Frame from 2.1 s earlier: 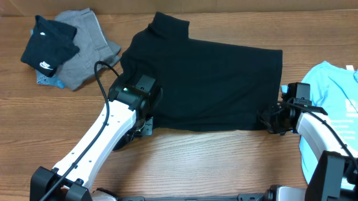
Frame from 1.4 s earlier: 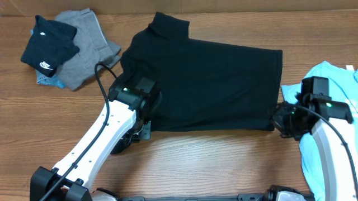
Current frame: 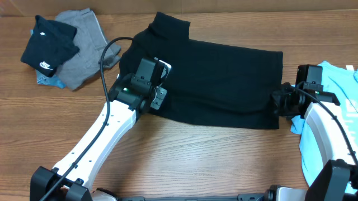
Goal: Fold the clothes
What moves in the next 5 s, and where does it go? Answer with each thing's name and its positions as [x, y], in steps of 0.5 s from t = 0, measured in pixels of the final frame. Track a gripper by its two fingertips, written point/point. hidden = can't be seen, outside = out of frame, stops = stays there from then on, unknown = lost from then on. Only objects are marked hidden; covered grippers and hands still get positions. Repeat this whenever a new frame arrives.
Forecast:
black t-shirt: [198, 79] [197, 79] [197, 80] [197, 80] [197, 79] [196, 79] [196, 79] [188, 82] stops
robot's left gripper: [150, 88]/[151, 88] [129, 101]/[143, 106] [124, 102]/[142, 105] [138, 95]/[138, 95] [123, 71]/[133, 72] [114, 105]/[132, 107] [129, 113]/[129, 113] [101, 104]/[101, 104] [99, 103]/[106, 101] [97, 104]/[114, 100] [97, 104]/[114, 100]
robot's right gripper: [270, 96]/[277, 105] [264, 105]/[279, 122] [262, 107]/[278, 125] [262, 107]/[278, 124] [262, 105]/[278, 122] [262, 107]/[278, 124] [264, 108]/[280, 126] [262, 119]/[278, 134] [251, 115]/[262, 124] [248, 118]/[251, 120] [253, 115]/[253, 115]

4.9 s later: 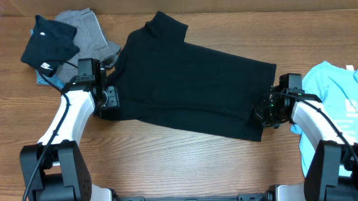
robot's left gripper: [97, 104]/[114, 100] [97, 104]/[114, 100] [97, 104]/[114, 100] [97, 104]/[114, 101] [97, 103]/[117, 98] [120, 95]/[139, 96] [127, 88]/[143, 90] [137, 85]/[147, 86] [143, 88]/[143, 88] [138, 67]/[139, 67] [124, 78]/[138, 79]
robot's right gripper: [252, 115]/[252, 115] [252, 114]/[261, 121] [253, 116]/[255, 117] [257, 113]/[257, 113] [271, 109]/[271, 109] [271, 111]/[271, 111] [271, 112]/[271, 112] [271, 112]/[271, 112] [271, 112]/[271, 113] [271, 116]/[271, 116] [266, 110]/[279, 122]

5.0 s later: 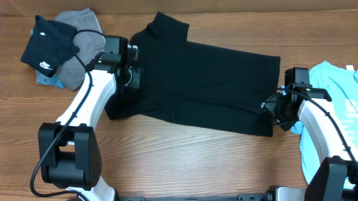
black t-shirt: [192, 81] [192, 81] [192, 81] [192, 80] [192, 79] [192, 79] [192, 79] [191, 79] [202, 92] stops
robot's left gripper: [124, 78]/[138, 79] [115, 85]/[131, 85] [128, 89]/[128, 89] [123, 80]/[124, 80] [121, 74]/[123, 74] [118, 82]/[123, 82] [118, 87]/[122, 87] [101, 74]/[119, 74] [107, 75]/[126, 74] [121, 84]/[140, 85] [124, 84]/[141, 85]
robot's right gripper: [266, 110]/[279, 122] [265, 115]/[279, 127] [265, 115]/[279, 127] [265, 114]/[279, 126] [265, 114]/[279, 126] [265, 114]/[279, 126] [264, 114]/[280, 128] [254, 130]/[258, 134] [271, 134]/[286, 147] [264, 125]/[283, 142] [264, 119]/[277, 134]

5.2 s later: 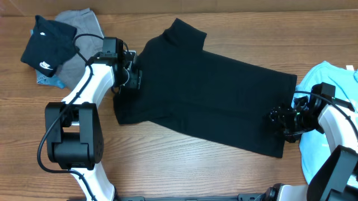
robot's left gripper: [125, 81]/[140, 82] [130, 82]/[138, 83] [129, 83]/[137, 83] [135, 86]/[135, 86] [130, 85]/[130, 85] [129, 67]/[129, 67] [135, 60]/[136, 60] [135, 61]/[135, 61] [135, 50]/[135, 50] [114, 77]/[131, 79] [119, 103]/[128, 103]
robot's right gripper: [263, 118]/[275, 132] [263, 117]/[275, 131] [263, 117]/[275, 131] [263, 117]/[275, 131] [263, 117]/[275, 131] [263, 117]/[275, 131] [267, 123]/[280, 138] [271, 145]/[272, 146] stops

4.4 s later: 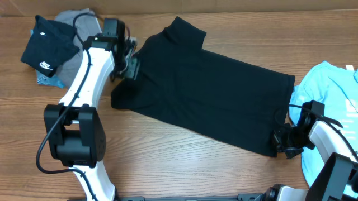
black t-shirt: [202, 89] [202, 91] [201, 93] [200, 95] [199, 96] [199, 96] [190, 100] [182, 103] [175, 106] stops
robot's left gripper: [117, 71]/[134, 74] [116, 101]/[130, 102] [108, 106]/[108, 106] [94, 106]/[108, 103] [104, 92]/[123, 90] [114, 104]/[132, 99] [115, 122]/[115, 122] [96, 134]/[103, 131] [89, 126]/[107, 118] [95, 111]/[113, 105] [118, 59]/[140, 60]
robot's right gripper: [272, 146]/[272, 146] [272, 146]/[272, 146] [272, 146]/[272, 146] [268, 145]/[274, 153] [274, 117]/[282, 126] [273, 116]/[283, 127] [272, 118]/[282, 129] [262, 135]/[273, 147] [256, 153]/[263, 163] [262, 127]/[269, 139] [277, 73]/[286, 85]

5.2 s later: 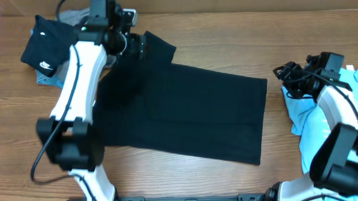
robot's left gripper: [126, 46]/[146, 47] [129, 40]/[150, 42] [132, 40]/[151, 42] [139, 45]/[154, 47] [147, 49]/[147, 49] [137, 29]/[142, 30] [143, 37]/[153, 38] [143, 40]/[154, 41] [151, 43]/[151, 43] [144, 25]/[145, 25] [141, 54]/[141, 54]
robot's right gripper: [274, 71]/[283, 82] [257, 77]/[268, 85] [261, 84]/[262, 84] [260, 86]/[260, 87] [266, 87]/[266, 87] [271, 84]/[271, 84] [271, 84]/[271, 84] [270, 85]/[271, 85] [271, 82]/[271, 83] [273, 82]/[274, 83] [266, 90]/[267, 91]

